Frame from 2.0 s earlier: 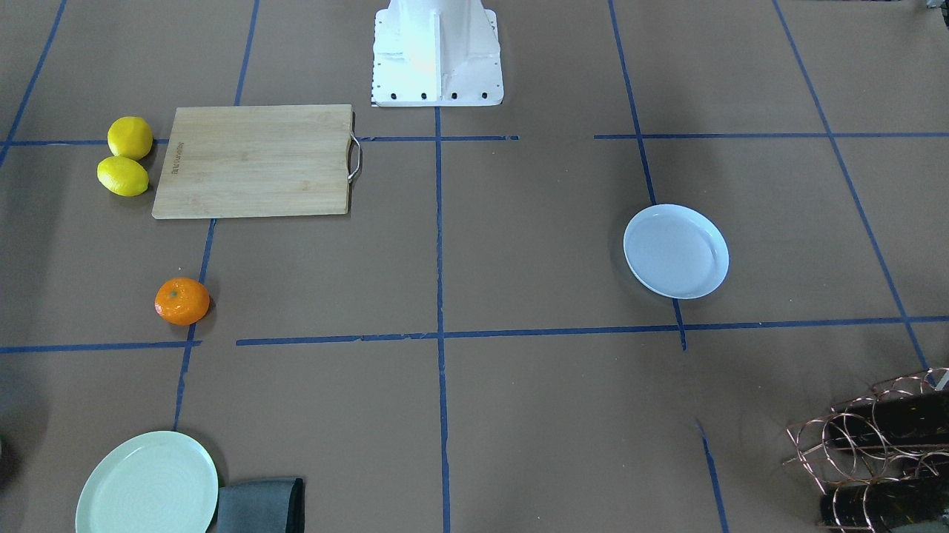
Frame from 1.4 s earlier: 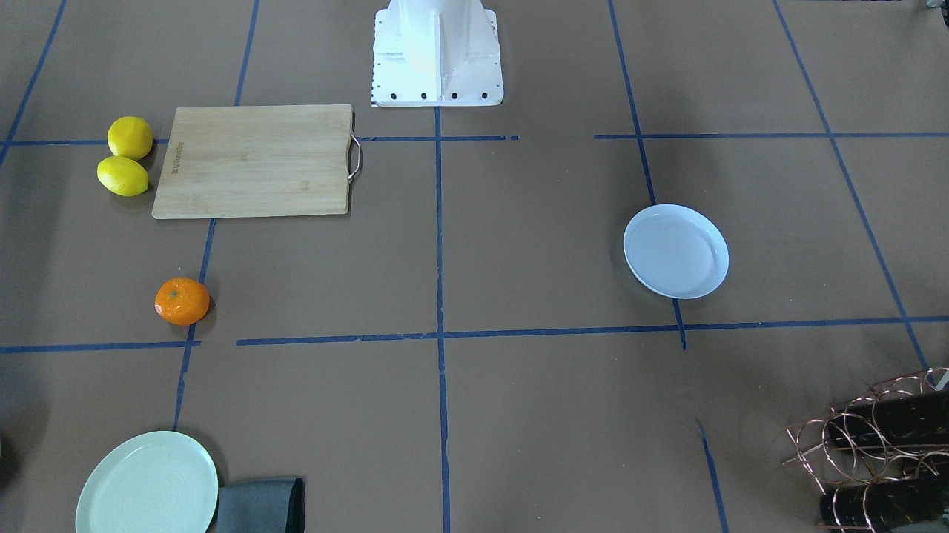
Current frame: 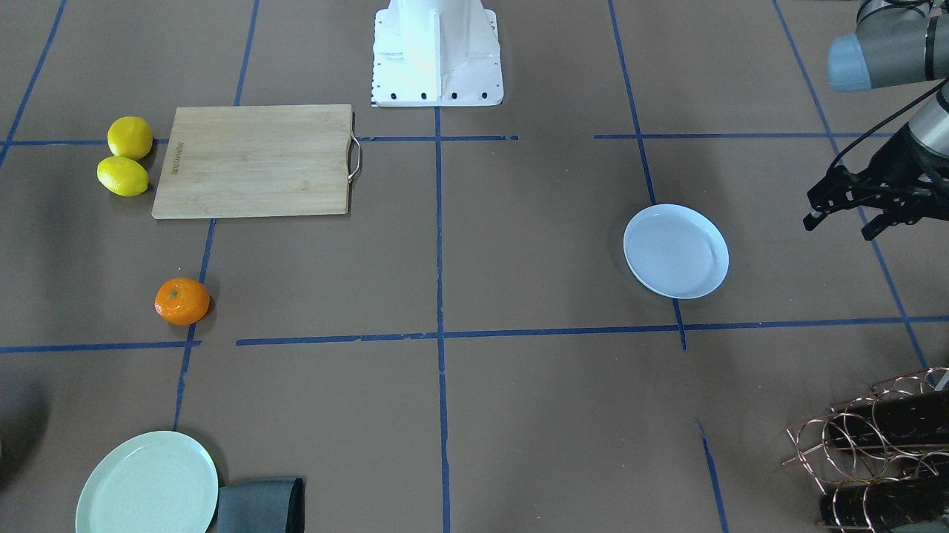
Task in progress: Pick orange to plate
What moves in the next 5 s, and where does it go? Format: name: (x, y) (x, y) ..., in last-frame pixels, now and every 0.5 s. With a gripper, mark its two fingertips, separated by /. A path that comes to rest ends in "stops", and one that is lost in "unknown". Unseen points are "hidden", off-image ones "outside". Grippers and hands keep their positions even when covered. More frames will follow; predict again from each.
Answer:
pale blue plate: (676, 252) (676, 252) (676, 252) (674, 252) (640, 257) (563, 275) (478, 297) (450, 294) (443, 293) stops
robot's left gripper: (864, 238)/(810, 228) (784, 249)/(739, 243) (743, 251)/(707, 247) (725, 259)/(709, 257) (700, 255)/(699, 255) (616, 283)/(615, 283) (523, 298)/(522, 298) (498, 294)/(493, 293) (535, 301)/(499, 295) (705, 301)/(648, 286) outside/(892, 250)
robot's right gripper: outside outside outside outside outside outside outside outside outside outside (20, 284)/outside

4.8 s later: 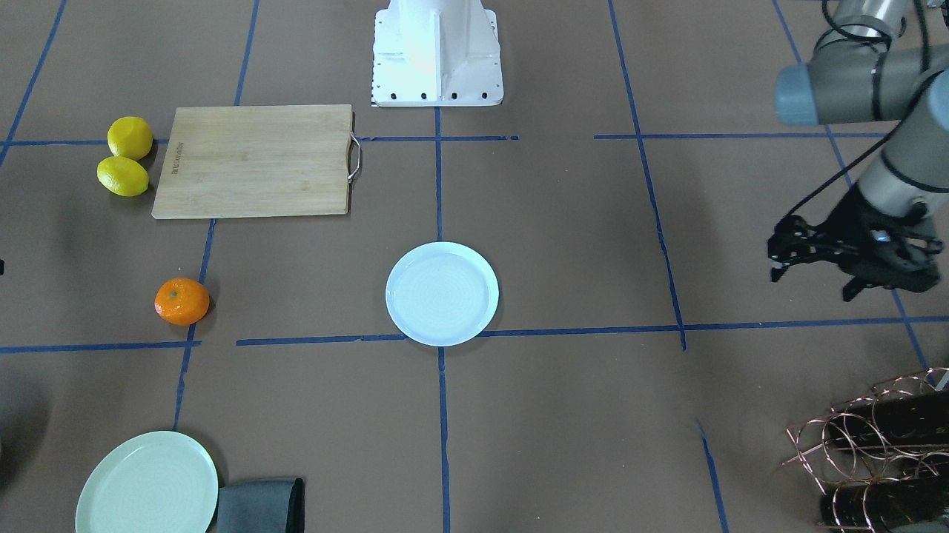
orange: (182, 301) (182, 301) (182, 301) (182, 301) (194, 300) (243, 297) (291, 295) (343, 292) (403, 287) (442, 284) (442, 284)
robot's left gripper: (841, 296)/(776, 278) outside outside stops
robot's right gripper: outside (72, 287)/(0, 304) (135, 290)/(69, 306) (193, 309)/(133, 323) (206, 308)/(147, 322) (212, 306)/(161, 318) (264, 304)/(216, 315) (382, 292)/(334, 298) (458, 293)/(415, 293) (466, 291)/(421, 291) (453, 312)/(394, 314)

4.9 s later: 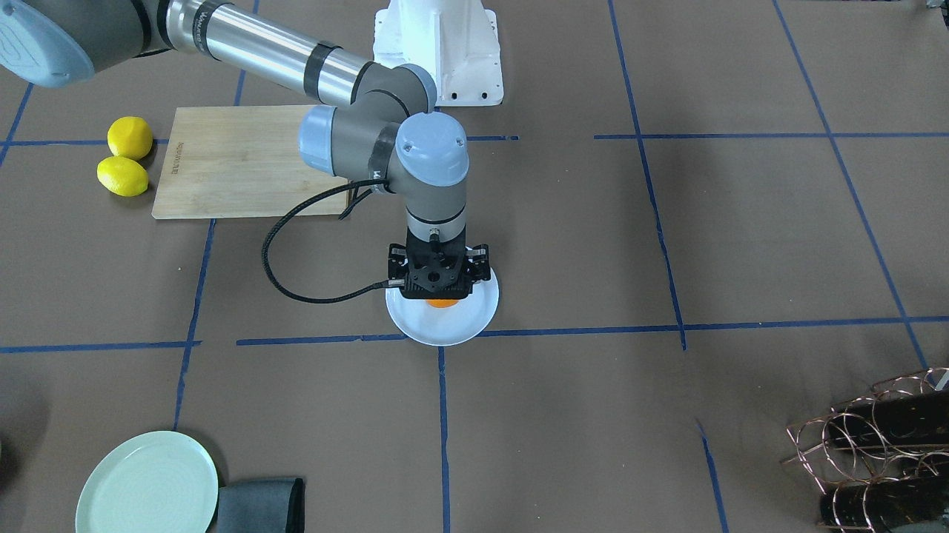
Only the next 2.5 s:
robot's right gripper: (465, 302)/(408, 303) (271, 374)/(199, 389) outside outside outside outside

